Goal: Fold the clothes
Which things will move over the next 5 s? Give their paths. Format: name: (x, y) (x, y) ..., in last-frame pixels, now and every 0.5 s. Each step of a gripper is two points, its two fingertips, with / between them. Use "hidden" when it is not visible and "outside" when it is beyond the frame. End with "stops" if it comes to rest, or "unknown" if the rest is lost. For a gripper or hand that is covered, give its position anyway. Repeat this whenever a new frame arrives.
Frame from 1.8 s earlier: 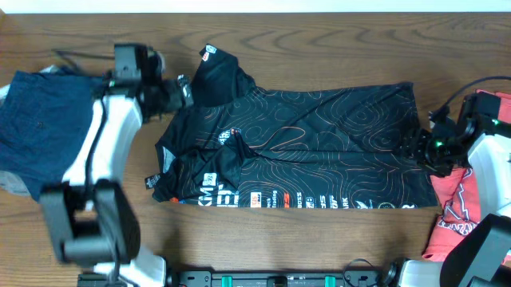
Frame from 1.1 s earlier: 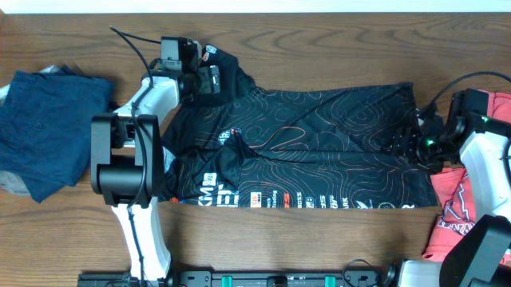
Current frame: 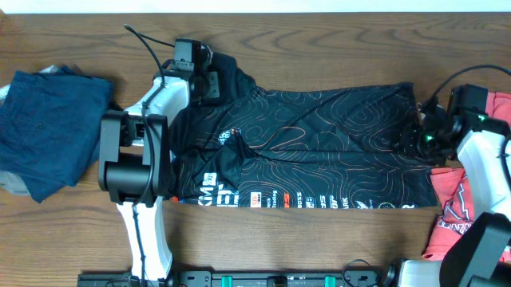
black printed jersey: (294, 143) (294, 144) (294, 144) (294, 144) (294, 145) (294, 153) (294, 168) (294, 174) stops
robot's left gripper: (210, 88)/(211, 88) (212, 96)/(213, 95) (212, 95)/(212, 95) (212, 95)/(212, 95) (212, 96)/(212, 96) (200, 107)/(201, 107) (192, 146)/(193, 146) (186, 172)/(187, 171) (178, 189)/(193, 185) (192, 162)/(207, 158) (214, 145)/(234, 142)
robot's right gripper: (392, 145)/(406, 150) (403, 85)/(421, 92) (401, 77)/(418, 85) (404, 81)/(415, 87) (409, 90)/(409, 90) (420, 95)/(420, 95) (434, 150)/(434, 150) (439, 182)/(439, 182) (437, 182)/(446, 185) (428, 175)/(441, 180) (423, 175)/(436, 180)

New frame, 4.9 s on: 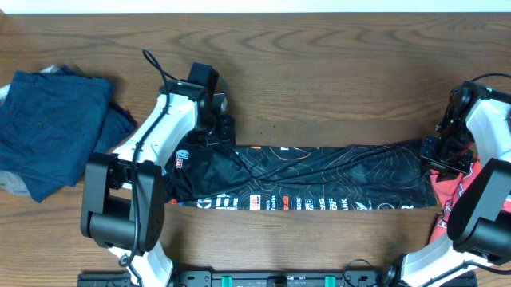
robot's left gripper: (214, 146)/(234, 143) (224, 152)/(230, 151) (231, 147)/(232, 147) (263, 179)/(263, 179) (270, 184)/(284, 187) (248, 149)/(265, 149) (239, 151)/(256, 151) (250, 154)/(251, 154) (255, 166)/(266, 166) (231, 153)/(251, 152) (224, 144)/(244, 143)
robot's right gripper: (423, 175)/(436, 180) (423, 175)/(435, 180) (423, 175)/(435, 180) (423, 175)/(435, 180) (423, 176)/(436, 181) (422, 175)/(437, 181) (421, 175)/(437, 181) (421, 175)/(437, 181) (421, 175)/(437, 181) (410, 173)/(440, 183) (404, 174)/(432, 183)

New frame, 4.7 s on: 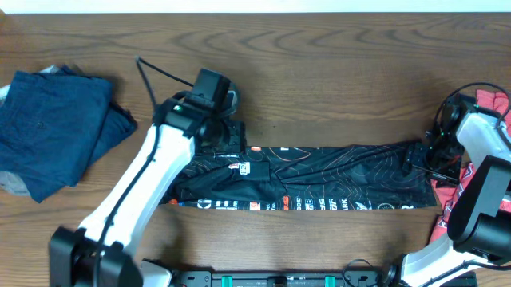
black printed jersey: (297, 177) (297, 177) (299, 175) (299, 175) (299, 175) (299, 175) (299, 175) (299, 175) (297, 173) (273, 174) (264, 175)
robot's left gripper: (224, 145)/(245, 143) (223, 145)/(244, 144) (223, 146)/(244, 145) (223, 146)/(243, 145) (223, 146)/(243, 145) (221, 146)/(242, 145) (221, 146)/(242, 145) (221, 146)/(241, 145) (203, 147)/(223, 144) (198, 150)/(218, 146) (197, 151)/(218, 147)
robot's right gripper: (406, 175)/(436, 185) (404, 174)/(431, 183) (408, 170)/(435, 183) (411, 165)/(432, 174) (413, 171)/(439, 183) (411, 167)/(440, 181) (400, 159)/(425, 171) (414, 169)/(415, 170) (420, 148)/(420, 148) (352, 149)/(352, 149) (304, 165)/(304, 165)

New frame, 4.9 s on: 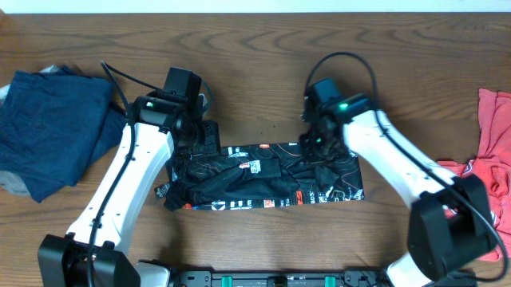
black printed jersey: (264, 175) (262, 175) (262, 175) (262, 175) (262, 174) (261, 174) (245, 173) (226, 171) (244, 173) (261, 174) (261, 174)
robot's left gripper: (197, 151)/(218, 147) (197, 151)/(218, 147) (188, 156)/(220, 150) (160, 178)/(193, 169) (166, 185)/(197, 177) (182, 181)/(190, 179) (156, 163)/(157, 162) (181, 161)/(182, 161) (258, 165)/(260, 165) (278, 159)/(284, 159) (233, 140)/(238, 139)
robot's right gripper: (310, 161)/(310, 161) (274, 171)/(282, 169) (310, 160)/(321, 160) (334, 161)/(356, 162) (334, 161)/(356, 162) (335, 161)/(356, 162) (343, 163)/(363, 163) (365, 159)/(386, 161) (364, 159)/(387, 161) (364, 159)/(387, 161) (332, 152)/(354, 150)

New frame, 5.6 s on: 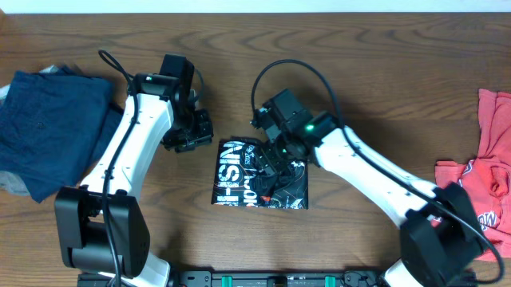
black printed jersey: (261, 174) (261, 174) (261, 174) (261, 174) (261, 174) (265, 175) (270, 175) (273, 175) (280, 175) stops
robot's left gripper: (195, 147)/(208, 143) (196, 148)/(209, 144) (196, 147)/(209, 143) (195, 146)/(210, 141) (195, 146)/(210, 141) (195, 147)/(210, 142) (212, 131)/(229, 127) (230, 145)/(247, 145) (218, 185)/(228, 185) (230, 147)/(251, 146) (258, 139)/(282, 138)
robot's right gripper: (259, 162)/(280, 148) (302, 156)/(309, 155) (310, 154)/(320, 153) (256, 173)/(272, 165) (278, 183)/(278, 183) (313, 192)/(324, 190) (287, 173)/(303, 170) (297, 196)/(311, 193) (322, 162)/(338, 161) (326, 156)/(354, 152) (329, 162)/(363, 157)

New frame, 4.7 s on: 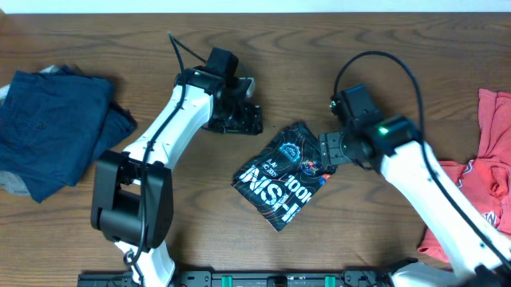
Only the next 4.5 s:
black printed jersey: (282, 175) (282, 175) (250, 143) (217, 112) (144, 102) (84, 95) (70, 101) (61, 108) stops
robot's left gripper: (239, 128)/(263, 129) (268, 144)/(289, 142) (290, 155)/(291, 155) (213, 94)/(214, 94) (94, 81)/(95, 81) (67, 80)/(68, 80) (32, 93)/(34, 91) (5, 123)/(17, 101) (116, 82)/(143, 64) (169, 158)/(208, 154)
robot's right gripper: (325, 151)/(358, 146) (330, 165)/(363, 159) (331, 167)/(364, 161) (331, 167)/(364, 161) (331, 167)/(364, 162) (331, 167)/(364, 161) (331, 168)/(365, 162) (330, 168)/(368, 160) (306, 130)/(345, 125) (356, 152)/(394, 163)

